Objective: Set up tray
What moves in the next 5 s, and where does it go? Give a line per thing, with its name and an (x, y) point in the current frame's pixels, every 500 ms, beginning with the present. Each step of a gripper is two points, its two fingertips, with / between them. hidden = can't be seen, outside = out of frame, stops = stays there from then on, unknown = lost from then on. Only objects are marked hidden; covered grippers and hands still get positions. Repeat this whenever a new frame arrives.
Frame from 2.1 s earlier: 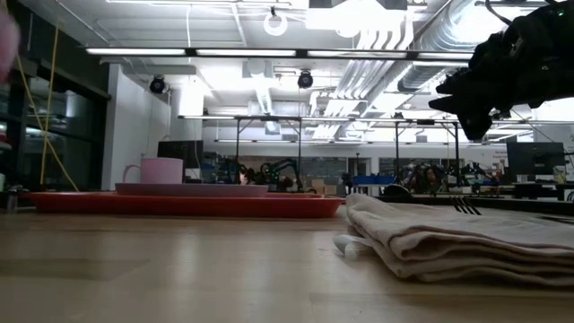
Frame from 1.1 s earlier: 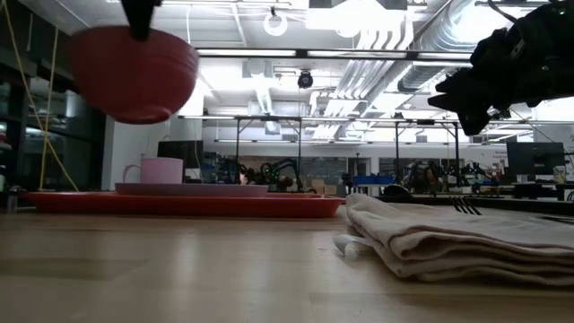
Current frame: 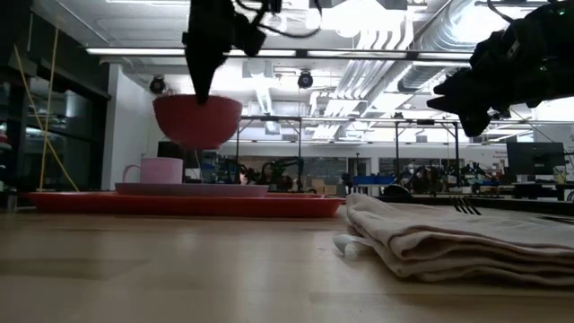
pink bowl: (197, 120) (202, 128) (199, 141) (194, 156) (192, 163) (192, 166) (193, 166) (192, 167) (192, 168) stops
robot's left gripper: (200, 100)/(200, 100) (205, 108)/(205, 108) (198, 117)/(198, 117) (193, 137)/(193, 137) (187, 145)/(187, 145) (189, 147)/(189, 147) (191, 147)/(190, 147) (192, 147)/(192, 148) (189, 147)/(189, 147) (190, 146)/(189, 147) (188, 135)/(186, 137)

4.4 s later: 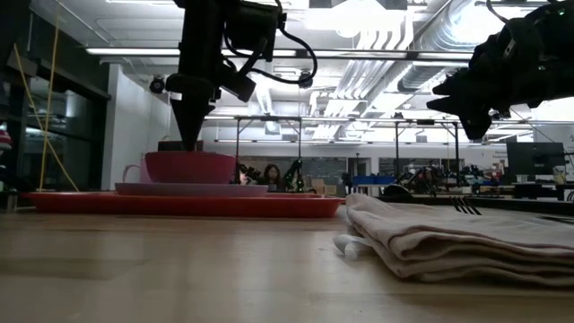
robot's left gripper: (190, 146)/(189, 147) (184, 140)/(182, 142) (193, 105)/(193, 104) (244, 46)/(247, 34) outside (331, 3)/outside (359, 76)/(374, 54) (349, 138)/(376, 119) (358, 180)/(392, 165) (335, 215)/(369, 207) (353, 234)/(389, 224)

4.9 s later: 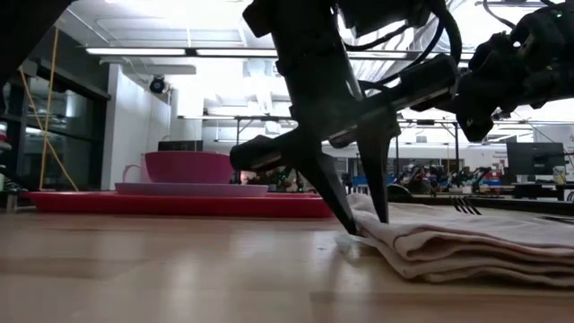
folded beige cloth napkin: (468, 240) (471, 240) (483, 242) (486, 242) (457, 232) (414, 210) (377, 201) (341, 195) (321, 192) (308, 184) (303, 188)
robot's left gripper: (353, 225)/(389, 214) (362, 250)/(395, 241) (405, 234)/(406, 234) (407, 249)/(408, 249) (381, 187)/(382, 187) (374, 134)/(375, 134) (338, 156)/(339, 155) (322, 162)/(323, 162) (312, 157)/(312, 157) (298, 162)/(299, 162) (290, 172)/(290, 172)

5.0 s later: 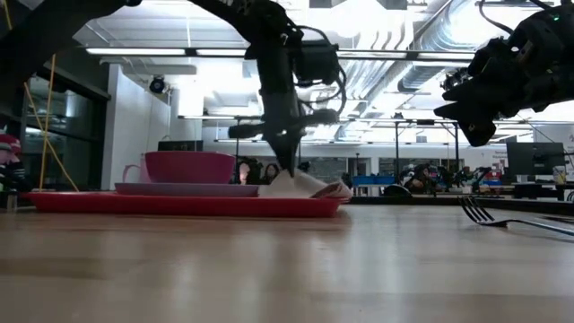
robot's left gripper: (290, 172)/(290, 172) (282, 180)/(283, 180) (280, 180)/(284, 180) (277, 180)/(291, 179) (274, 180)/(297, 178) (319, 159)/(338, 151) (315, 180)/(331, 175) (307, 196)/(322, 193) (299, 204)/(311, 202) (298, 204)/(304, 203) (297, 204)/(300, 203)

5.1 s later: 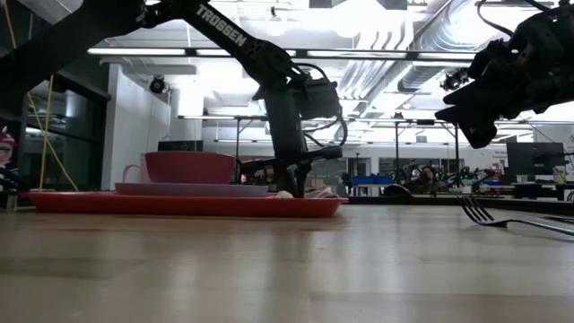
robot's left gripper: (297, 204)/(300, 204) (294, 205)/(297, 204) (292, 195)/(296, 194) (296, 191)/(300, 191) (297, 190)/(301, 190) (293, 191)/(301, 190) (292, 192)/(304, 190) (323, 146)/(335, 142) (313, 95)/(326, 89) (323, 61)/(339, 51) (381, 24)/(400, 6)
robot's right gripper: (442, 103)/(437, 114) (443, 105)/(438, 116) (444, 106)/(438, 117) (444, 106)/(439, 117) (444, 106)/(439, 117) (445, 107)/(440, 119) (445, 108)/(440, 119) (446, 109)/(441, 120) (457, 107)/(450, 121) (459, 103)/(453, 118) (459, 101)/(453, 116)

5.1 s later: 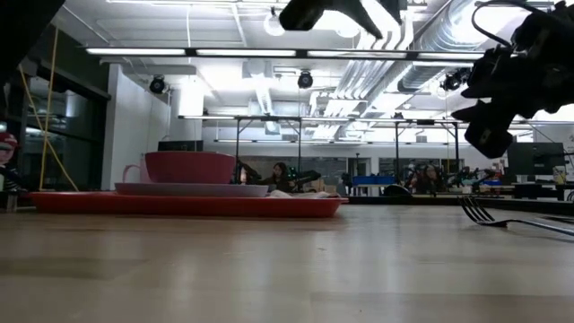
robot's left gripper: (377, 28)/(398, 9) (305, 41)/(324, 31) (282, 74)/(301, 67) (271, 107)/(291, 101) (224, 95)/(240, 83) (151, 88)/(163, 73) (96, 93)/(106, 76) (70, 107)/(79, 90) stops
robot's right gripper: (461, 97)/(455, 113) (457, 73)/(450, 90) (459, 44)/(450, 62) (464, 31)/(453, 51) (467, 23)/(455, 43) (442, 36)/(434, 54) (411, 68)/(410, 85) (440, 115)/(447, 132) (484, 121)/(495, 139) (489, 111)/(500, 131) (521, 128)/(535, 138)

